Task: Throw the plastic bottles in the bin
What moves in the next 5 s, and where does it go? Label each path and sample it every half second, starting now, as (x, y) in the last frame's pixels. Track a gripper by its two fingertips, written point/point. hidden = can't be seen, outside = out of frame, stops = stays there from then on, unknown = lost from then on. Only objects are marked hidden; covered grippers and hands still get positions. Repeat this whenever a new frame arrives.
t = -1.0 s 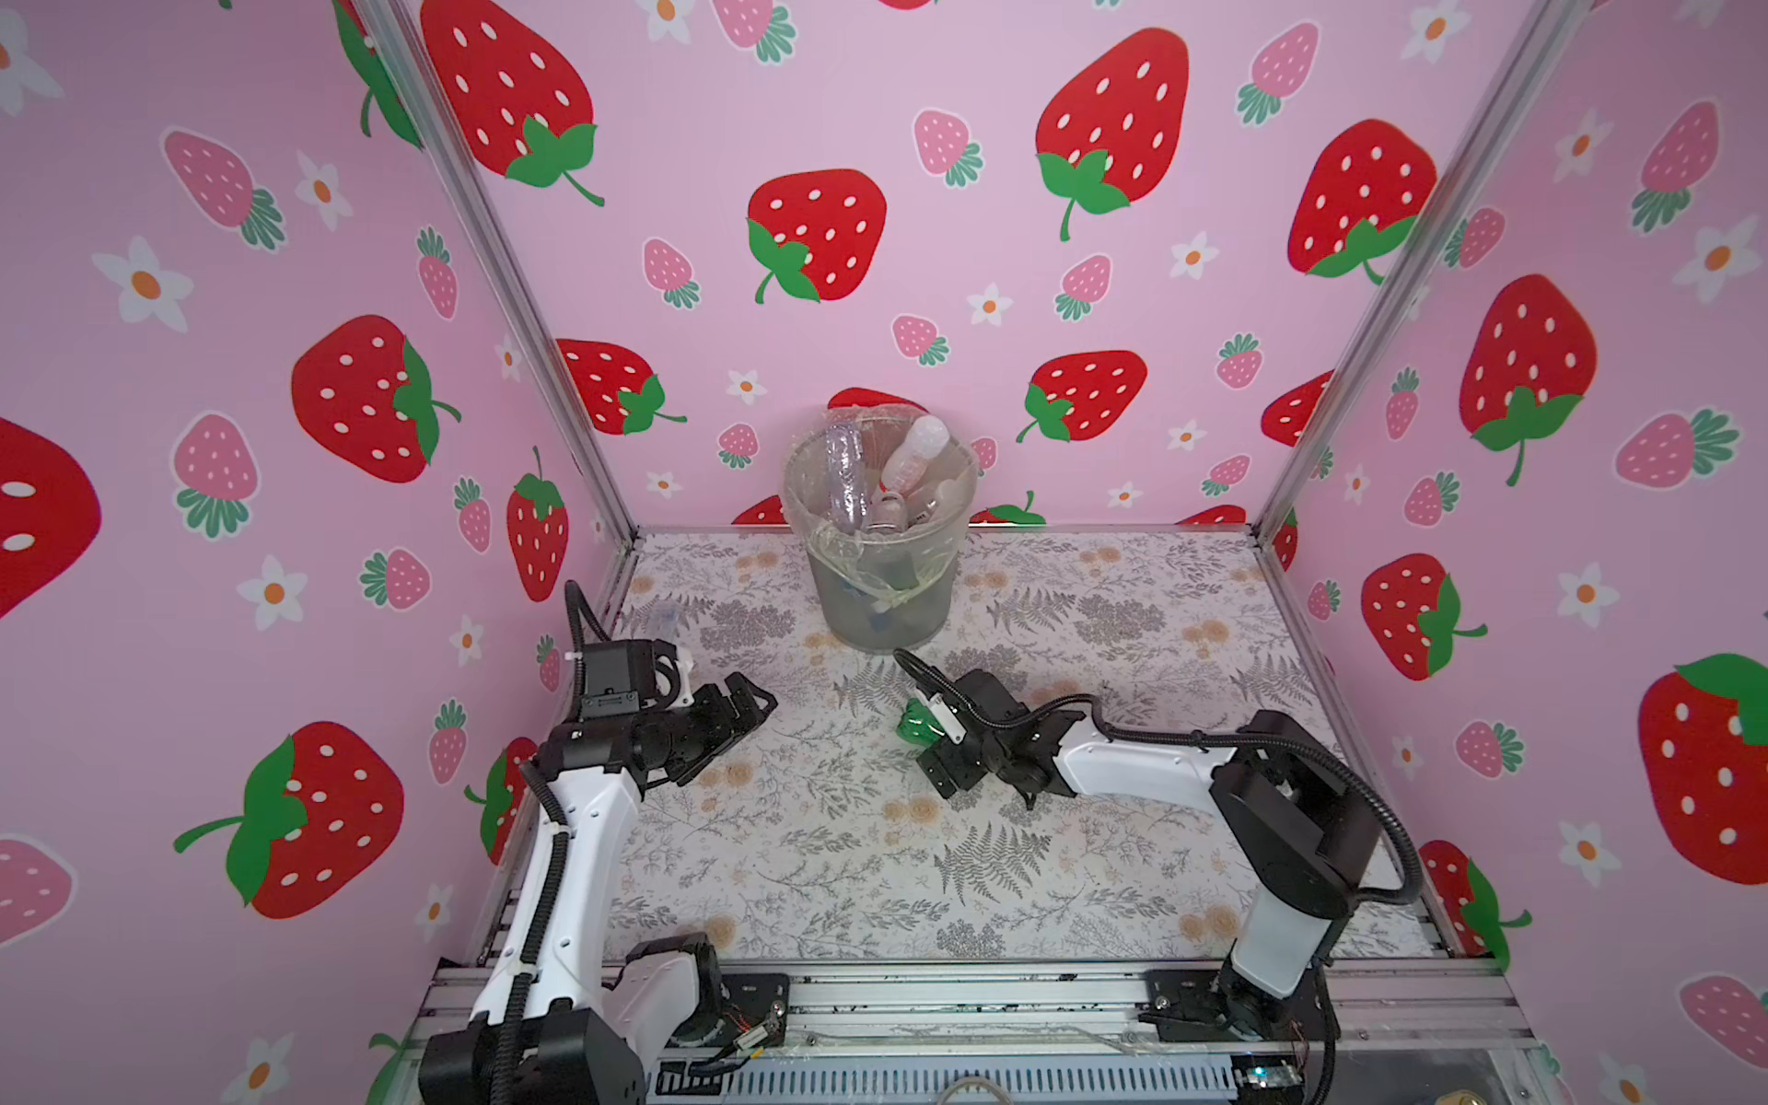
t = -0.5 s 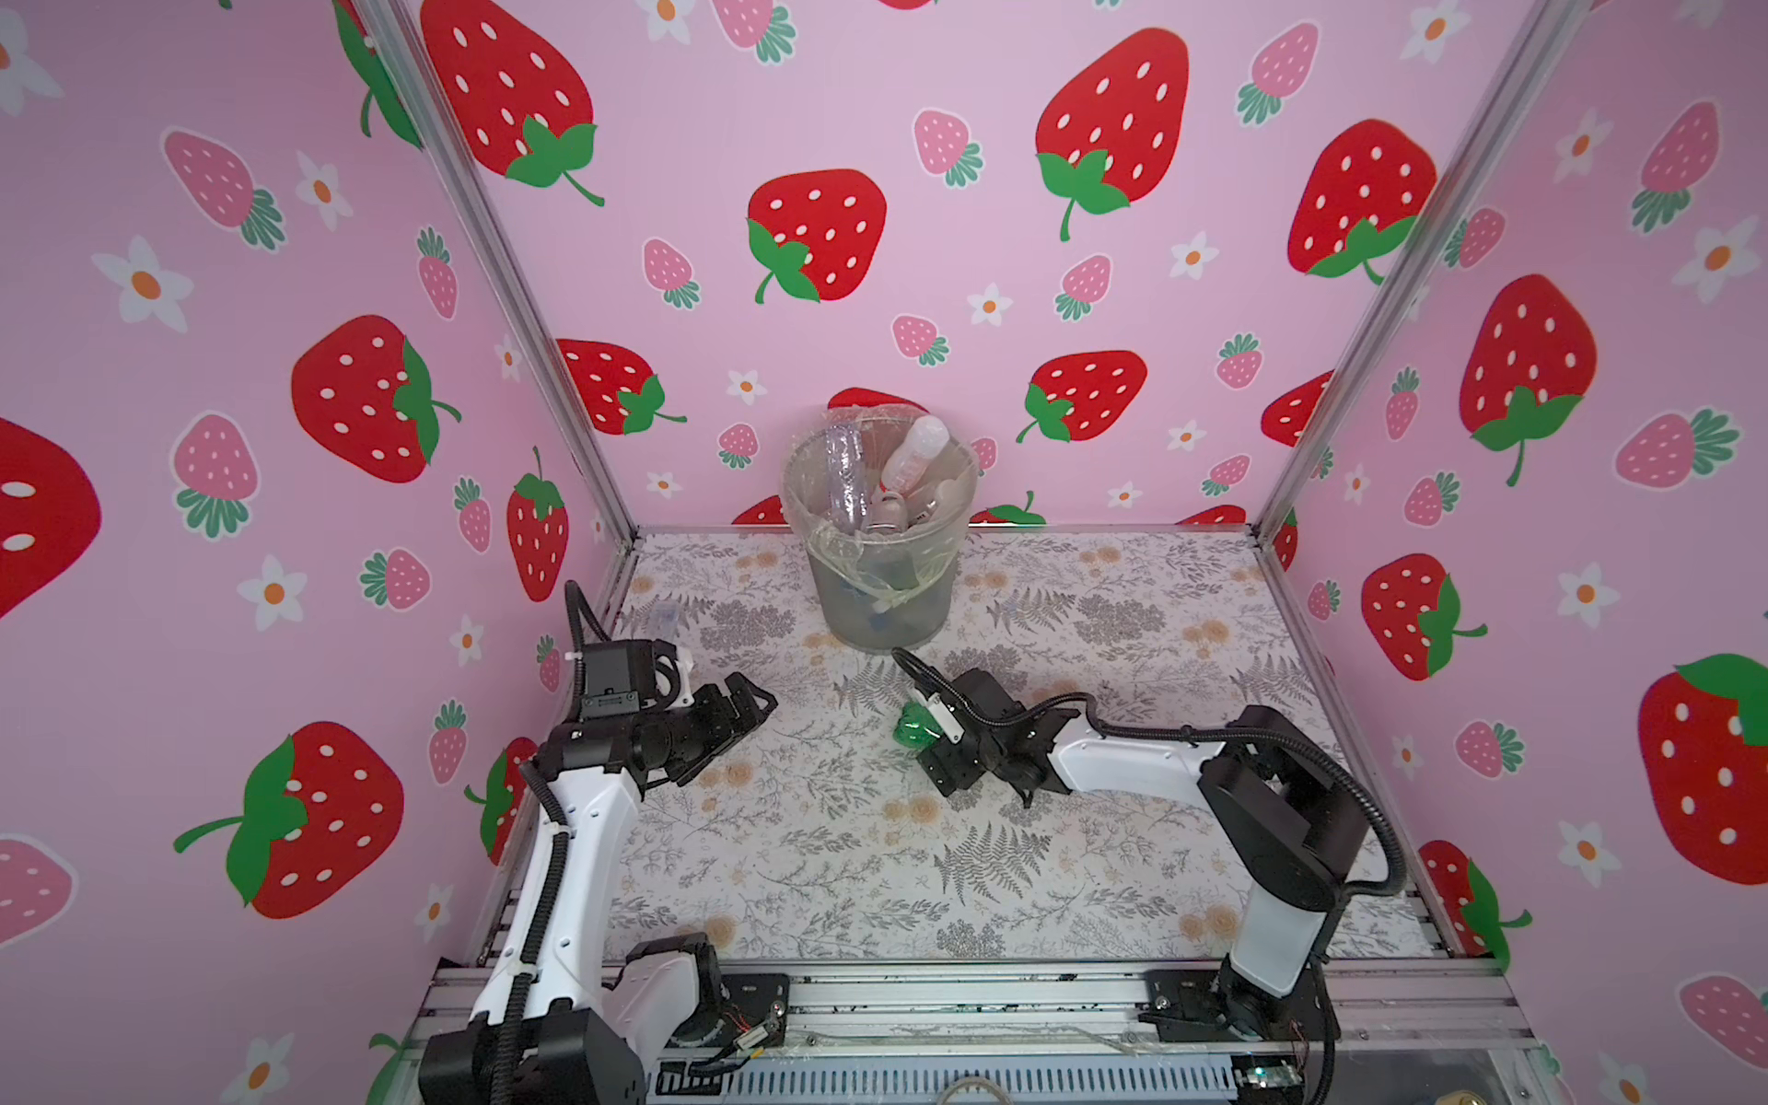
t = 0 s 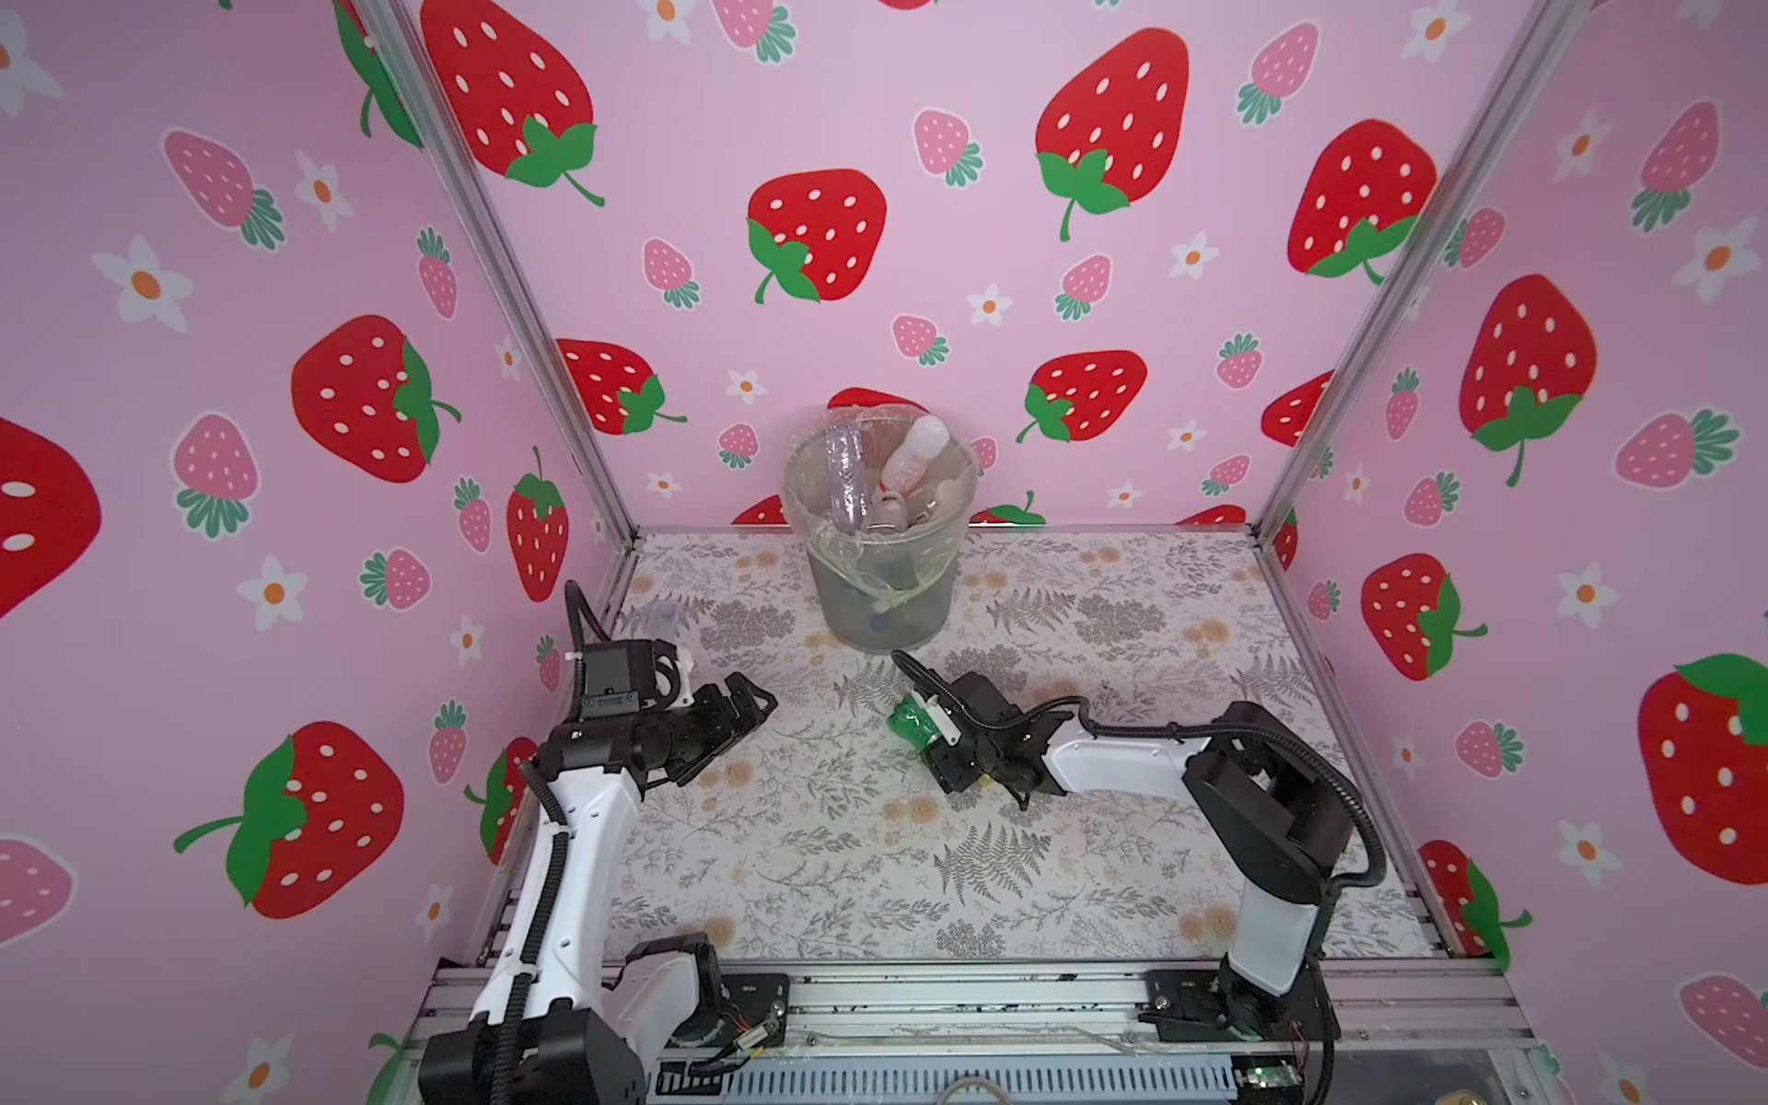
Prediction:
green plastic bottle with yellow cap: (928, 735) (928, 729) (930, 691) (923, 630) (928, 550) (947, 561) (867, 528) (830, 498) stops
robot's right gripper: (924, 759)/(958, 734) (919, 747)/(949, 729) (918, 717)/(949, 703) (908, 653)/(941, 643) (906, 569)/(943, 562) (926, 583)/(965, 575) (847, 433)/(918, 427) (882, 462)/(954, 455) (865, 472)/(936, 464) (896, 561)/(963, 549) (1016, 596)/(1084, 594)

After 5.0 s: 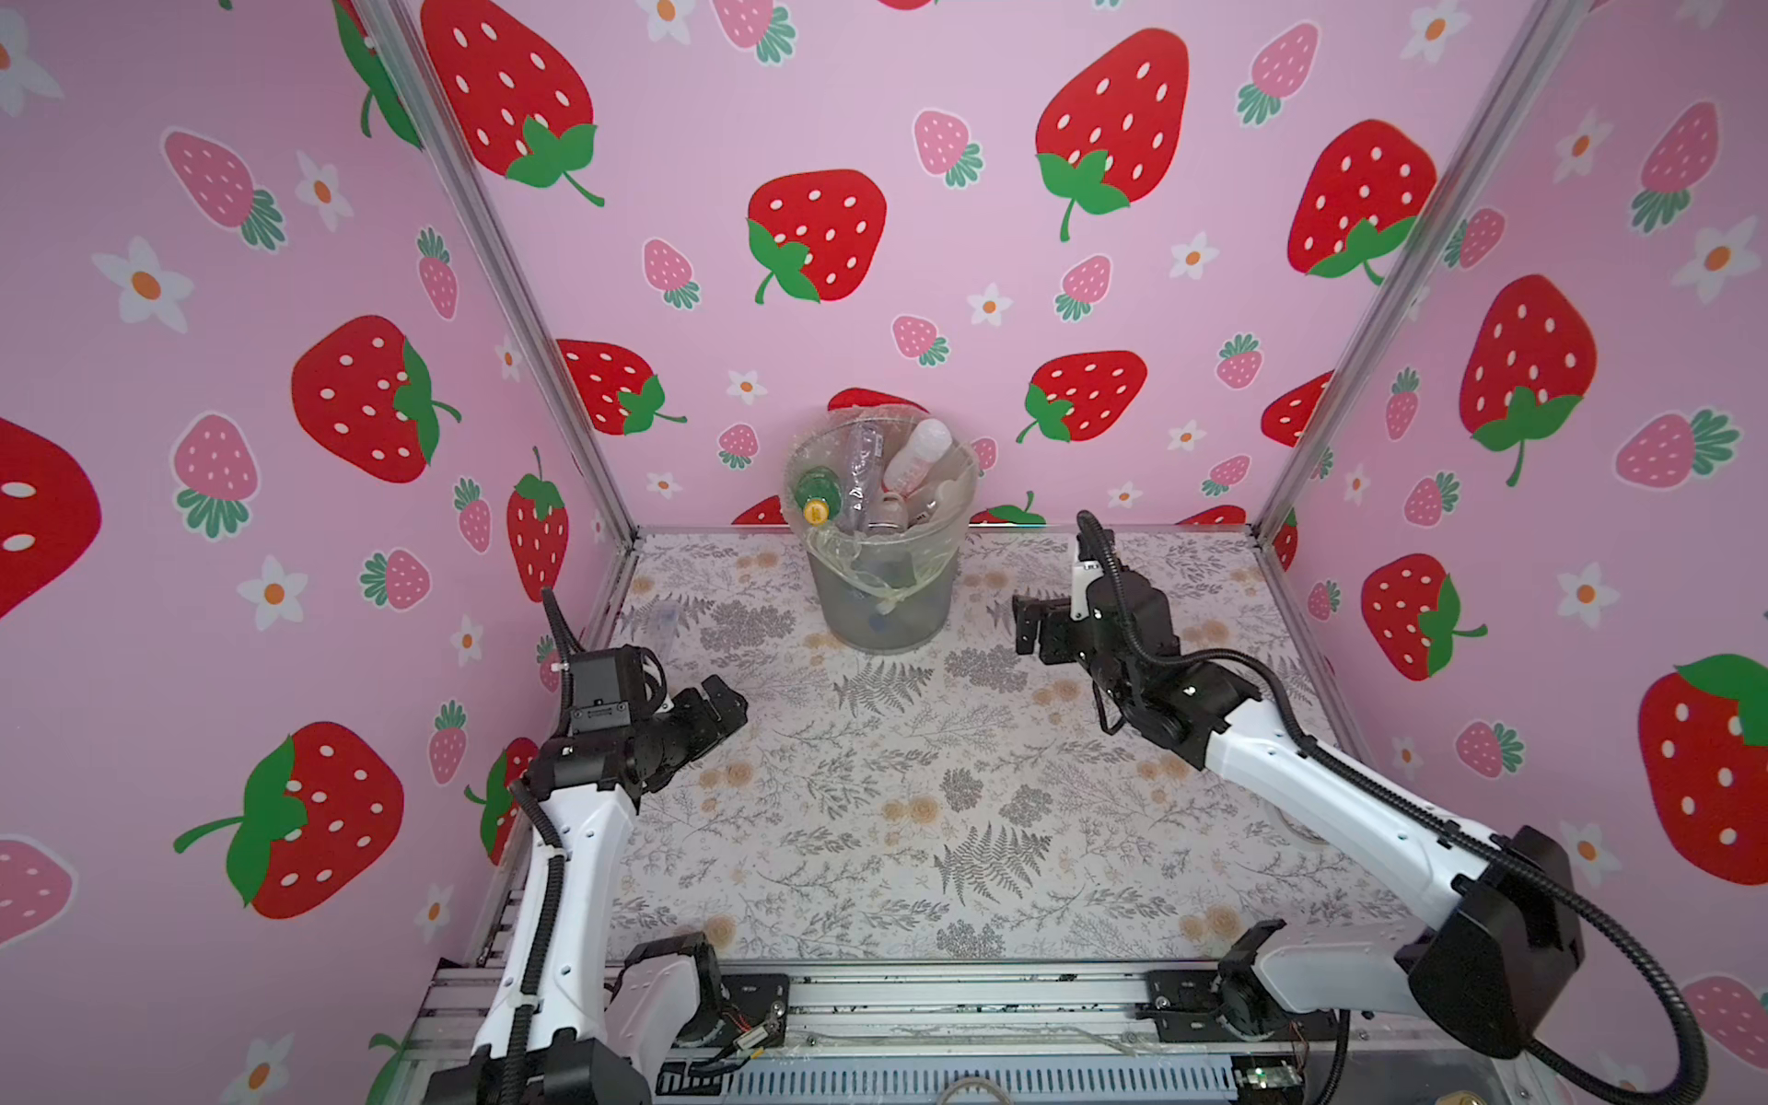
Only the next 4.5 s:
robot's left gripper: (689, 744)/(743, 702) (649, 754)/(705, 706) (619, 752)/(676, 704) (642, 751)/(704, 718) (651, 722)/(713, 696) (654, 707)/(717, 685) (672, 693)/(734, 675) (708, 686)/(770, 682) stops
robot's right gripper: (1016, 596)/(1084, 594) (1123, 638)/(1196, 649) (1162, 660)/(1238, 676) (1163, 676)/(1238, 688) (1181, 676)/(1254, 691) (1193, 671)/(1265, 689) (1186, 675)/(1257, 691) (1170, 668)/(1240, 678) (1161, 666)/(1229, 670) (1160, 667)/(1228, 670)

